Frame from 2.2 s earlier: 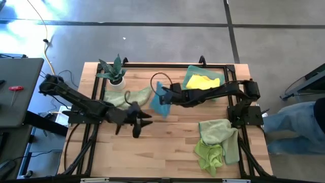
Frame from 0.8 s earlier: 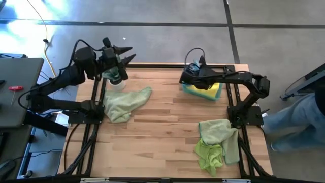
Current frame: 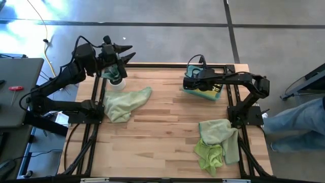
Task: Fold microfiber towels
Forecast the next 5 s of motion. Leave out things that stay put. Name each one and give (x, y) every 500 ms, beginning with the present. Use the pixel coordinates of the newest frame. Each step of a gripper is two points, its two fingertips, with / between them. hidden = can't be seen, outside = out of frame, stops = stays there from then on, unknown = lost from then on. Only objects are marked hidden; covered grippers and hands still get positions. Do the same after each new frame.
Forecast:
pale green microfiber towel: (124, 103) (124, 103) (124, 103) (124, 103) (124, 103) (124, 103) (134, 108) (150, 117) (150, 117) (150, 117) (156, 119)
robot's left gripper: (133, 46)/(136, 52) (133, 47)/(136, 53) (133, 48)/(136, 53) (140, 70)/(141, 75) (132, 101)/(134, 105) (118, 104)/(120, 108) (120, 110)/(123, 113) (148, 122)/(149, 124) (145, 116)/(146, 117) (154, 127)/(154, 127) (171, 134)/(171, 135)
robot's right gripper: (208, 81)/(208, 81) (213, 84)/(218, 85) (207, 83)/(213, 84) (194, 102)/(199, 98) (185, 103)/(189, 99) stops

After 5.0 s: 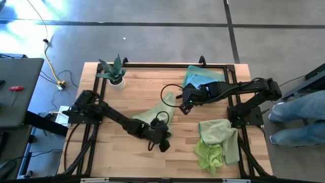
robot's left gripper: (171, 134)/(171, 135) (149, 127)/(149, 127) (130, 119)/(130, 119) (125, 117)/(126, 118) (128, 114)/(130, 116) (130, 117)/(136, 119) (129, 119)/(135, 121) (133, 117)/(140, 119) (138, 120)/(142, 122) (140, 120)/(140, 121) (148, 119)/(148, 119)
robot's right gripper: (183, 102)/(187, 98) (182, 102)/(186, 98) (179, 102)/(183, 98) (176, 101)/(180, 98) (175, 101)/(179, 97) stops

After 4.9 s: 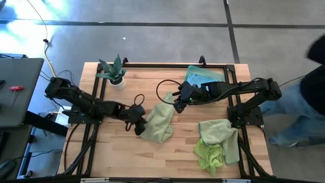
pale green microfiber towel: (158, 121) (156, 117) (151, 117) (143, 124) (134, 131) (140, 130) (145, 135) (141, 126) (138, 125) (138, 123) (145, 114)
robot's left gripper: (147, 122)/(147, 122) (157, 108)/(157, 108) (146, 103)/(146, 103) (127, 116)/(127, 116) (123, 116)/(123, 116) (134, 123)/(134, 123) (138, 122)/(138, 122) (131, 106)/(131, 106) (121, 112)/(121, 112) (124, 106)/(124, 106) (130, 101)/(130, 101)
robot's right gripper: (174, 101)/(178, 97) (172, 95)/(176, 91) (167, 89)/(172, 86) (159, 96)/(159, 89) (149, 94)/(149, 88) (145, 111)/(141, 105) (143, 121)/(137, 116) (148, 129)/(141, 125) (149, 129)/(143, 126) (149, 121)/(144, 118) (149, 104)/(145, 101)

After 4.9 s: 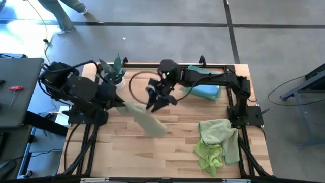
pale green microfiber towel: (144, 118) (148, 96) (165, 69) (167, 63) (167, 61) (165, 62) (164, 57) (163, 57) (163, 58) (165, 58) (166, 57)
robot's left gripper: (127, 105)/(127, 105) (143, 72)/(143, 72) (163, 49)/(163, 49) (167, 37)/(167, 37) (166, 35)/(166, 35) (164, 28)/(164, 28) (163, 25)/(163, 25) (163, 23)/(163, 23) (162, 22)/(162, 22) (164, 26)/(163, 26) (161, 26)/(161, 26)
robot's right gripper: (152, 112)/(147, 109) (156, 83)/(157, 76) (162, 76)/(167, 69) (163, 82)/(169, 75) (163, 83)/(168, 77) (165, 82)/(171, 76) (163, 81)/(168, 75) (163, 77)/(167, 73) (159, 82)/(161, 80) (159, 81)/(164, 75) (164, 93)/(166, 87)

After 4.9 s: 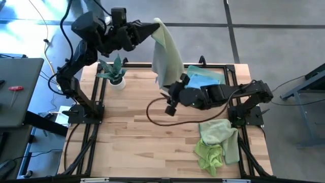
pale green microfiber towel: (167, 56) (162, 61) (162, 61) (162, 60) (163, 63) (164, 81) (162, 97) (162, 106) (163, 88) (165, 95) (168, 97)
robot's left gripper: (161, 25)/(161, 25) (162, 28)/(162, 28) (162, 28)/(162, 28) (162, 28)/(162, 28) (162, 29)/(162, 29) (164, 53)/(164, 53) (151, 73)/(151, 73) (153, 86)/(153, 86) (149, 61)/(149, 61) (146, 90)/(146, 90) (148, 90)/(149, 91)
robot's right gripper: (161, 92)/(164, 87) (161, 85)/(165, 80) (158, 92)/(161, 86) (158, 84)/(161, 79) (156, 82)/(157, 82) (167, 91)/(167, 91) (173, 108)/(173, 108) (181, 110)/(181, 110) (180, 88)/(180, 88) (184, 108)/(184, 108) (185, 101)/(185, 101)

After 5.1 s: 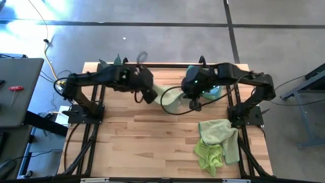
pale green microfiber towel: (169, 97) (158, 85) (161, 84) (160, 104) (161, 107) (161, 109) stops
robot's left gripper: (150, 84)/(150, 85) (147, 63)/(147, 64) (142, 72)/(142, 72) (137, 106)/(137, 106) (138, 123)/(138, 123) (140, 109)/(140, 110) (142, 103)/(142, 103) (146, 95)/(146, 96) (148, 99)/(148, 99) (150, 95)/(151, 95) (149, 86)/(153, 88)
robot's right gripper: (184, 98)/(184, 98) (179, 80)/(179, 80) (179, 88)/(179, 88) (179, 126)/(179, 126) (175, 141)/(175, 141) (170, 132)/(170, 132) (174, 122)/(174, 122) (178, 110)/(178, 110) (183, 112)/(183, 110) (186, 109)/(186, 106) (187, 109)/(188, 105)

